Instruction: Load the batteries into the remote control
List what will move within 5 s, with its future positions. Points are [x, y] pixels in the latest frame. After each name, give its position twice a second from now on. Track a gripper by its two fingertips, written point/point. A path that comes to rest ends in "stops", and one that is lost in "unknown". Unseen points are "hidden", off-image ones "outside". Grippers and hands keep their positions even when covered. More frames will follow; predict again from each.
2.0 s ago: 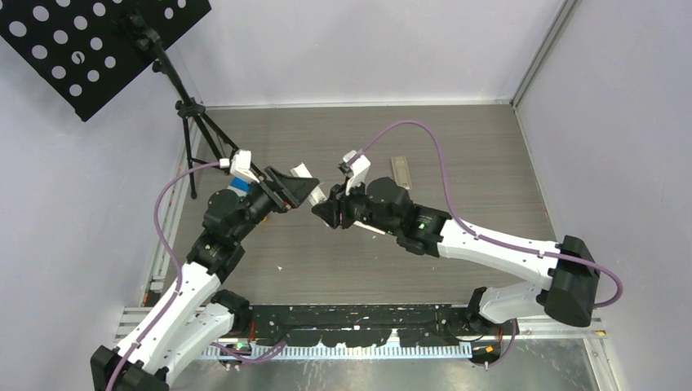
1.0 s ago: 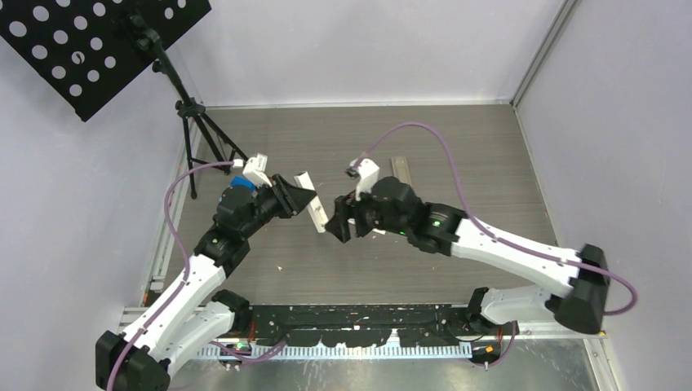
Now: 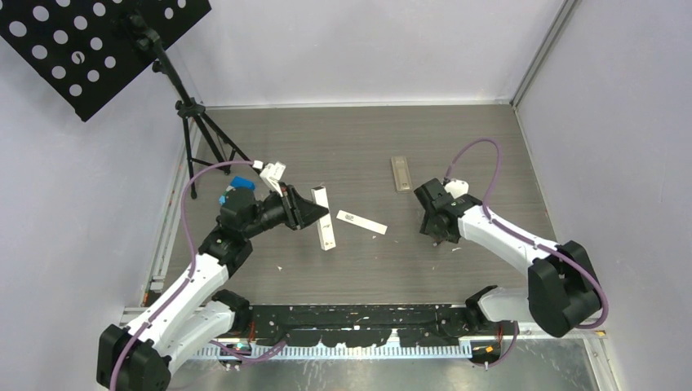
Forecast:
white remote control: [323, 218] [325, 218] [325, 219] [325, 218] [325, 218] [324, 218] [321, 219] [316, 219] [309, 218] stops
black battery: [438, 242] [438, 242] [438, 242] [438, 242] hidden [424, 252] hidden [410, 244] [410, 244] hidden hidden
robot's left gripper: [323, 207]/[327, 208] [323, 207]/[327, 209] [325, 208]/[329, 210] [325, 207]/[330, 209] [325, 207]/[330, 209] [324, 207]/[328, 209] [321, 208]/[326, 209] [317, 209]/[322, 210] [308, 207]/[313, 209] stops
robot's right gripper: [431, 231]/[448, 236] [434, 230]/[445, 234] [435, 235]/[448, 240] [439, 240]/[449, 244] [442, 243]/[447, 245] [424, 250]/[425, 251] [408, 240]/[414, 248] [396, 213]/[416, 212] [414, 237]/[426, 224] [416, 247]/[425, 232] [409, 247]/[418, 232]

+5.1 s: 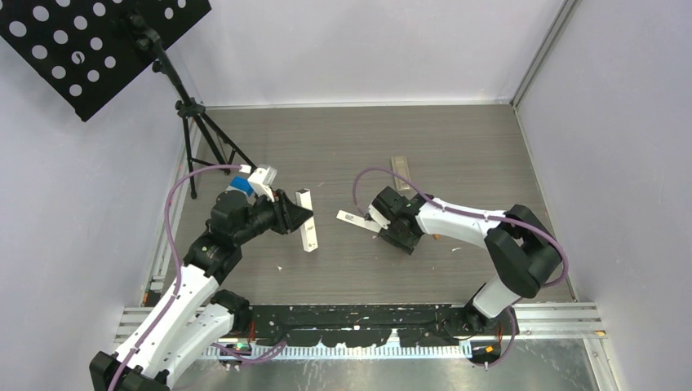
white remote control: [307, 220] [307, 220] [307, 220] [310, 219] [319, 209] [323, 202] [325, 202] [326, 202] [326, 203] [327, 198] [327, 192]
robot's left gripper: [305, 209]/[311, 211] [305, 209]/[311, 211] [305, 209]/[311, 211] [308, 208]/[314, 210] [318, 196]/[322, 197] [322, 190]/[325, 191] [325, 190]/[327, 190] [326, 190]/[329, 190] [327, 191]/[329, 190] [327, 187]/[329, 186] [326, 183]/[328, 182]
robot's right gripper: [409, 247]/[417, 232] [410, 244]/[414, 236] [408, 244]/[413, 236] [405, 237]/[406, 236] [376, 202]/[377, 201] [331, 220]/[333, 220] [327, 213]/[329, 212] [331, 213]/[333, 212] [329, 216]/[332, 213] [327, 219]/[338, 211] [332, 212]/[357, 202]

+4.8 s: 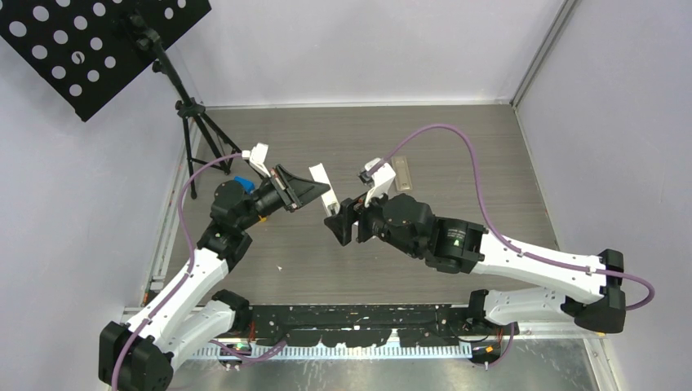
white remote control: [327, 195] [327, 186] [319, 174] [319, 173] [321, 173] [323, 172] [324, 171] [326, 171] [327, 179] [329, 192] [329, 200]
black battery: [332, 211] [334, 202] [329, 189] [329, 188] [330, 189] [332, 189] [334, 188] [335, 189] [335, 196] [334, 209] [333, 218]
robot's left gripper: [326, 186]/[328, 184] [323, 172]/[324, 171] [316, 162]/[317, 160] [316, 161]/[316, 159] [318, 162]/[318, 160] [318, 161]/[319, 159] [320, 159]/[320, 156] [326, 160]/[325, 156] [326, 168]/[326, 165] [326, 182]/[327, 181] [324, 195]/[326, 195]
robot's right gripper: [326, 220]/[348, 206] [339, 198]/[361, 204] [328, 190]/[344, 201] [323, 173]/[334, 188] [320, 170]/[328, 184] [322, 172]/[328, 181] [325, 172]/[328, 178] [330, 177]/[334, 178] [334, 173]/[342, 179] [351, 191]/[362, 194] [414, 192]/[434, 202]

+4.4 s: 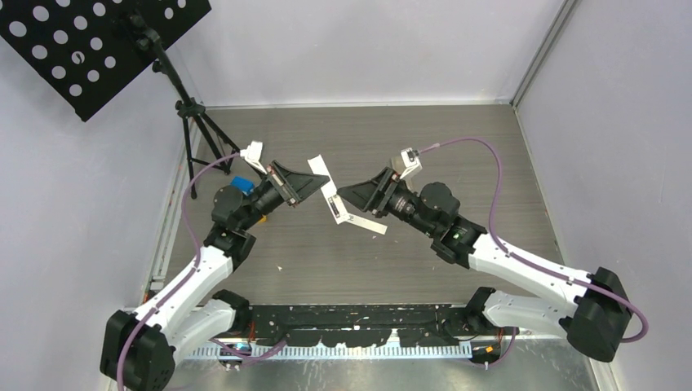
white remote control: [329, 189] [329, 198] [329, 206] [330, 215] [329, 218] [329, 218] [330, 218] [331, 215] [330, 213] [328, 213] [324, 217]
black battery: [334, 206] [333, 215] [332, 224] [331, 232] stops
orange battery: hidden hidden hidden [435, 231] [401, 232] [357, 234] [346, 234] [343, 230] [341, 230] [342, 231] [350, 248]
robot's left gripper: [327, 177]/[328, 176] [323, 193]/[325, 193] [328, 201]/[330, 200] [329, 205]/[331, 205] [328, 205]/[330, 205] [327, 206]/[330, 205] [330, 204]/[332, 203] [329, 204]/[331, 202] [328, 201]/[331, 200] stops
robot's right gripper: [339, 189]/[349, 192] [392, 185]/[411, 192] [429, 217]/[452, 227] [430, 230]/[441, 234] [426, 229]/[426, 230] [355, 228]/[356, 228] [345, 230]/[346, 230] [343, 229]/[344, 228] [341, 231]/[342, 231] [338, 227]/[342, 226] [337, 224]/[340, 223]

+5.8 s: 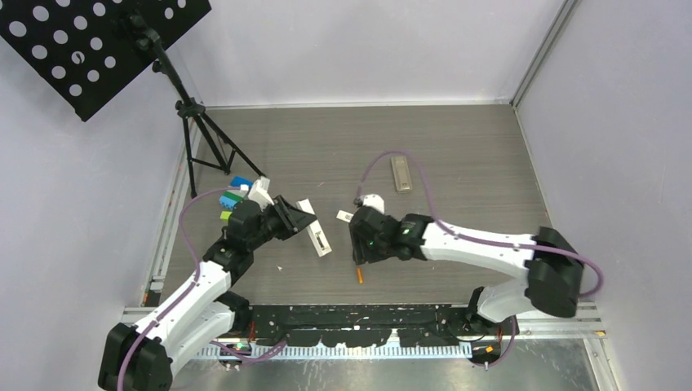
white remote control: [315, 227] [313, 229] [311, 232] [310, 231] [305, 222] [300, 221] [294, 223] [288, 225] [286, 227] [292, 228] [298, 229]
black battery: [319, 241] [317, 243] [316, 245] [316, 244] [310, 236] [305, 235] [301, 237] [295, 239] [293, 241] [298, 242] [303, 243]
orange battery: [359, 275] [361, 271] [363, 267] [363, 267] [363, 267] hidden hidden [347, 272] [343, 273] hidden hidden
robot's left gripper: [309, 218]/[314, 216] [306, 219]/[311, 217] [305, 223]/[310, 220] [305, 223]/[310, 221] [300, 213]/[305, 211] [294, 212]/[300, 209] [286, 214]/[292, 212] [281, 216]/[286, 213] [278, 217]/[284, 214] [281, 221]/[288, 219] [283, 222]/[290, 220]
robot's right gripper: [355, 257]/[370, 253] [363, 268]/[364, 268] [378, 247]/[378, 247] [363, 230]/[378, 230] [375, 256]/[381, 242] [372, 272]/[373, 258] [361, 271]/[361, 260] [351, 271]/[351, 265] [343, 277]/[343, 264] [345, 279]/[344, 267] [343, 270]/[343, 269]

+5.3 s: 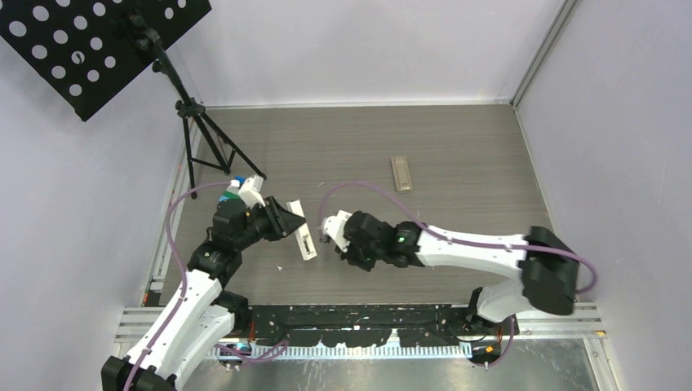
white remote control: [302, 230] [311, 225] [321, 221] [325, 218] [325, 218] [324, 218] [325, 218] [325, 218] [325, 217] [323, 210] [321, 201]
black battery: [306, 244] [316, 239] [326, 235] [331, 232] [330, 232] [330, 231] [330, 231] [331, 231] [330, 230] [329, 223] [328, 213]
orange battery: hidden hidden [341, 232] [338, 232] [336, 231] [335, 230] [336, 230] hidden hidden [334, 222] [333, 212]
robot's left gripper: [298, 219]/[303, 218] [322, 214]/[325, 212] [323, 209]/[326, 207] [324, 209]/[326, 206] [323, 208]/[325, 205] [323, 208]/[325, 204] [322, 209]/[324, 205] [322, 209]/[324, 205] [322, 207]/[323, 204] [320, 204]/[321, 200] [317, 189]/[315, 184]
robot's right gripper: [351, 260]/[351, 259] [344, 231]/[345, 231] [341, 236]/[341, 235] [338, 234]/[340, 233] [337, 231]/[342, 229] [336, 230]/[341, 228] [333, 229]/[341, 227] [332, 229]/[341, 227] [327, 230]/[341, 227] [339, 214]/[351, 217] [334, 200]/[344, 208]

